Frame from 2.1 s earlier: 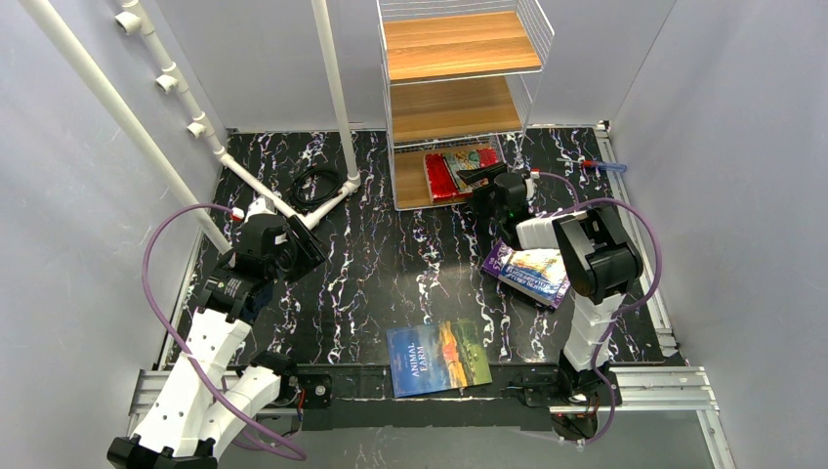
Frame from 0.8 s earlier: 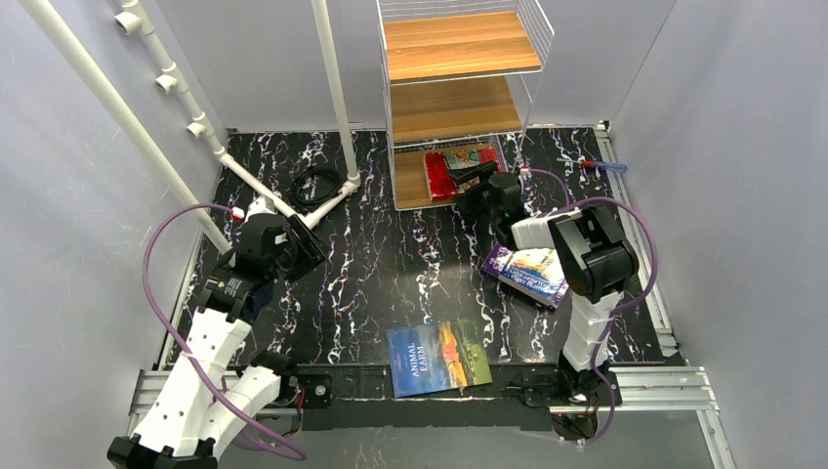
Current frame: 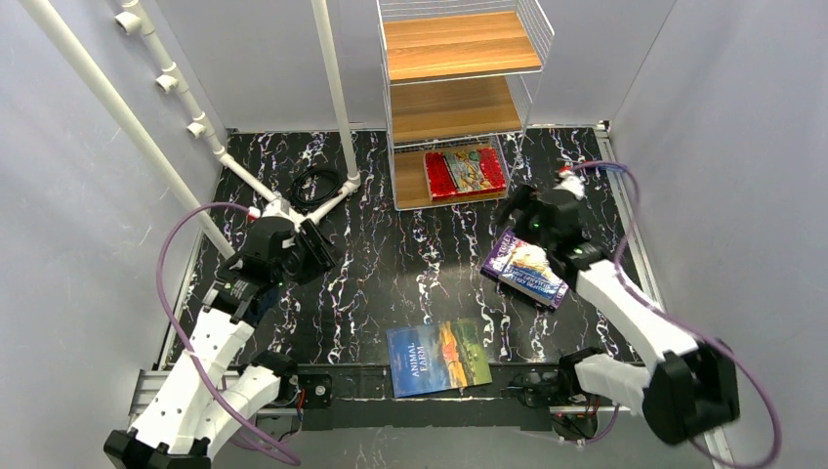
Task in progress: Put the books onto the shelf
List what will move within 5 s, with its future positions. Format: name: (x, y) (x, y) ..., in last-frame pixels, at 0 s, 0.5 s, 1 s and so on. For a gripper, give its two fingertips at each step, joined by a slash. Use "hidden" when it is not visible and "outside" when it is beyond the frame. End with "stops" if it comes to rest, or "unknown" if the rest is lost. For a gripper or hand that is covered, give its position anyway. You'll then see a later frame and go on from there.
Animal Farm book: (439, 358) (439, 358) (439, 358) (439, 358) (439, 358) (439, 359) (439, 360) (431, 347) (431, 346) (424, 347) (396, 343)
robot's left gripper: (326, 262)/(342, 252) (368, 291)/(388, 289) (374, 335)/(399, 338) (409, 314)/(424, 336) (420, 327)/(429, 347) (424, 327)/(431, 345) (429, 330)/(430, 332) (399, 290)/(400, 291) (394, 286)/(397, 287) (379, 304)/(393, 307) (347, 306)/(369, 306)
robot's right gripper: (495, 210)/(524, 225) (534, 247)/(567, 262) (513, 255)/(542, 261) (506, 261)/(534, 266) (506, 262)/(534, 267) (505, 261)/(534, 268) (506, 261)/(535, 267) (506, 261)/(534, 268) (475, 301)/(501, 309) (449, 326)/(475, 330) (389, 281)/(415, 281)

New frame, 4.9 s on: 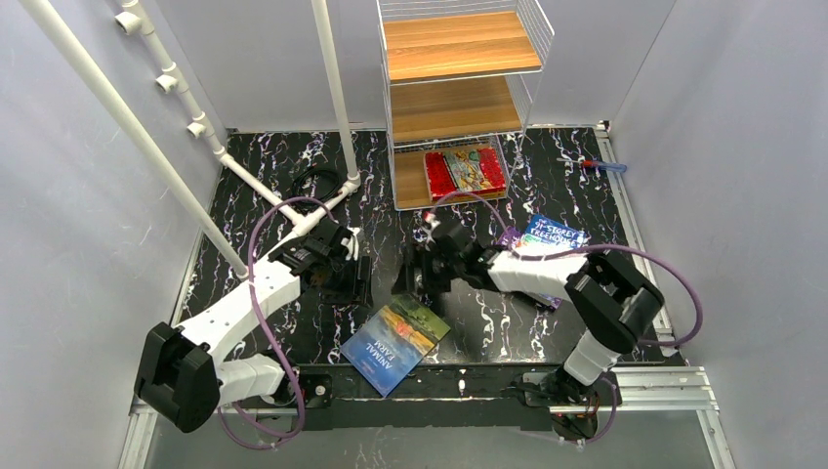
Animal Farm book: (396, 343) (396, 343) (393, 341) (381, 330) (384, 329) (382, 327) (382, 326) (383, 321) (385, 320) stops
robot's left gripper: (348, 304)/(371, 305) (354, 316)/(376, 316) (354, 325)/(377, 323) (345, 327)/(369, 323) (355, 323)/(374, 319) (355, 319)/(360, 318) (355, 320)/(362, 318) (358, 312)/(362, 311) (379, 300)/(381, 299) (369, 311)/(371, 311) (373, 303)/(375, 302)
robot's right gripper: (393, 291)/(417, 292) (443, 307)/(470, 320) (422, 321)/(447, 339) (399, 269)/(419, 286) (414, 304)/(438, 317) (392, 317)/(413, 331) (392, 317)/(413, 331) (392, 317)/(413, 331) (392, 317)/(413, 331) (407, 313)/(427, 328) (415, 310)/(435, 323)

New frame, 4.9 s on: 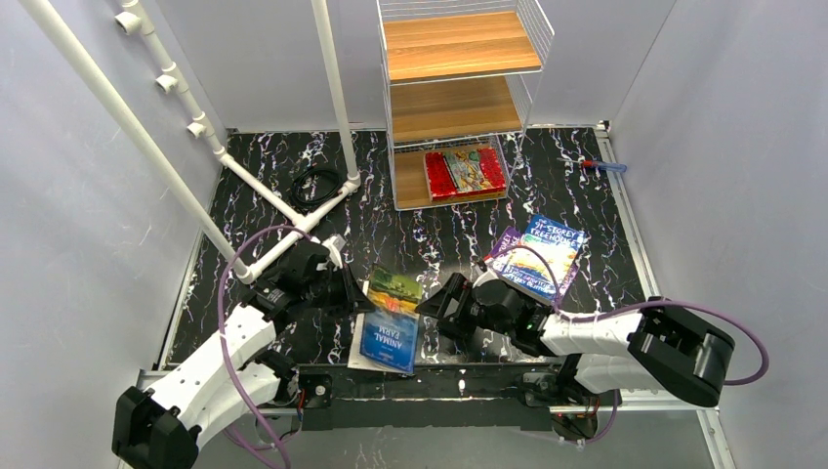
Animal Farm book: (388, 319) (402, 305) (404, 303) (409, 296) (436, 272) (472, 218) (474, 175) (477, 137) (482, 109) stops
robot's left gripper: (372, 308)/(374, 307) (379, 293)/(380, 292) (379, 291)/(380, 290) (381, 291)/(382, 290) (358, 271)/(381, 265) (343, 265)/(369, 258) (338, 267)/(365, 260) (333, 272)/(360, 265) (330, 275)/(357, 269) stops
robot's right gripper: (417, 308)/(436, 322) (402, 310)/(414, 320) (401, 309)/(405, 316) (412, 307)/(412, 307) (445, 283)/(446, 283) (465, 233)/(466, 233) (469, 174)/(470, 175) (460, 150)/(460, 151) (469, 115)/(469, 116) (471, 110)/(471, 112) (466, 116)/(466, 118)

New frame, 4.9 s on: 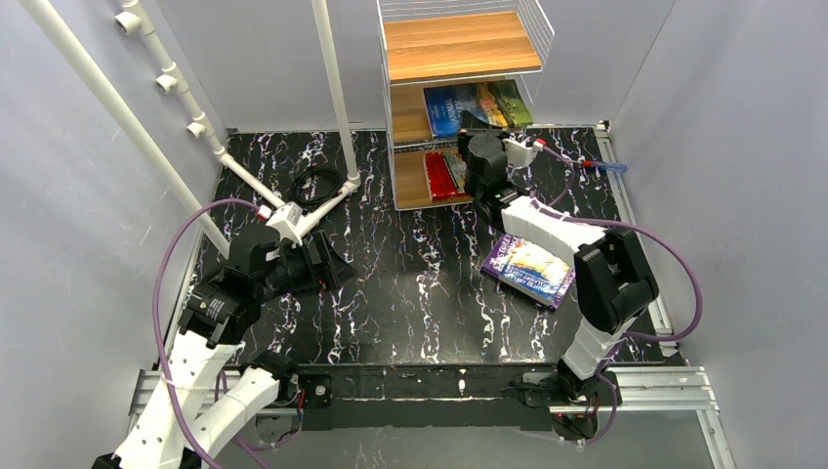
Animal Farm book: (477, 106) (474, 113) (472, 117) (472, 122) (473, 125) (475, 126) (476, 125) (477, 121) (475, 114) stops
robot's right gripper: (467, 113)/(467, 115) (464, 103)/(464, 122) (461, 93)/(460, 127) (466, 98)/(465, 133) (467, 121)/(470, 155) (476, 122)/(478, 151) (473, 145)/(473, 145) (474, 140)/(474, 140) (471, 121)/(471, 135) (474, 110)/(474, 144) (486, 146)/(493, 174)

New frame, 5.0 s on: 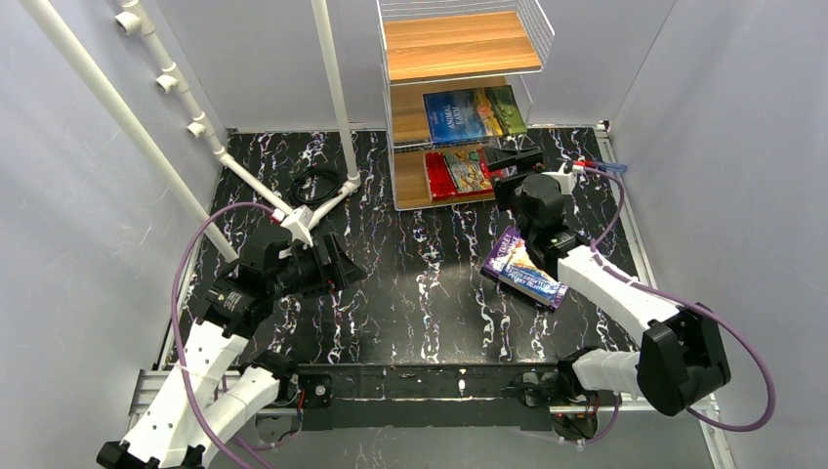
robot's right gripper: (486, 148)/(493, 174) (473, 142)/(476, 161) (469, 132)/(470, 145) (470, 135)/(470, 137) (468, 132)/(468, 133) (467, 128)/(467, 130) (468, 126)/(468, 130) (476, 112)/(473, 138) (477, 137)/(477, 164) (525, 180)/(551, 204) (562, 254)/(585, 282)

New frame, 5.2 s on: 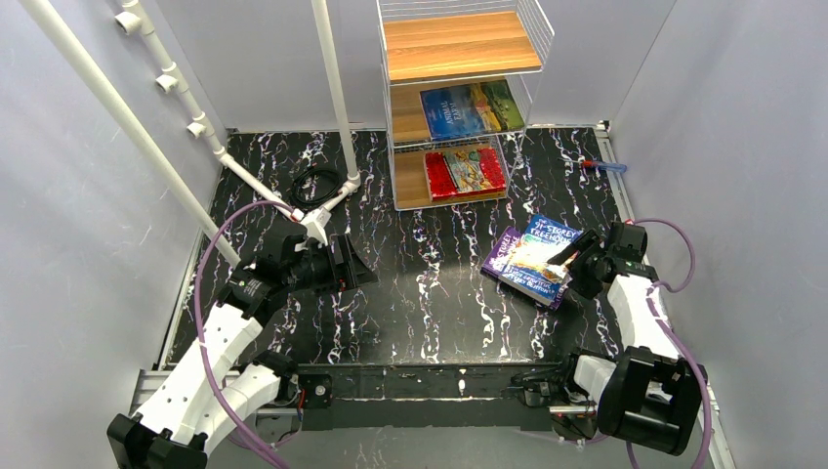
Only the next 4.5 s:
blue Treehouse book: (543, 258) (526, 258) (510, 259) (443, 294) (415, 290) (413, 290) (415, 287) stops
robot's left gripper: (351, 283)/(376, 277) (352, 282)/(376, 276) (353, 281)/(377, 275) (356, 286)/(382, 280) (355, 290)/(382, 286) (360, 269)/(388, 266) (371, 275)/(395, 271) (379, 330)/(404, 326) (362, 269)/(391, 266) (375, 262)/(401, 260)
robot's right gripper: (550, 260)/(568, 282) (549, 267)/(558, 277) (543, 268)/(543, 268) (459, 291)/(460, 291) (455, 291)/(481, 290) (448, 302)/(468, 315) (431, 292)/(448, 304) (441, 239)/(463, 252) (473, 268)/(497, 280) (476, 288)/(499, 302)

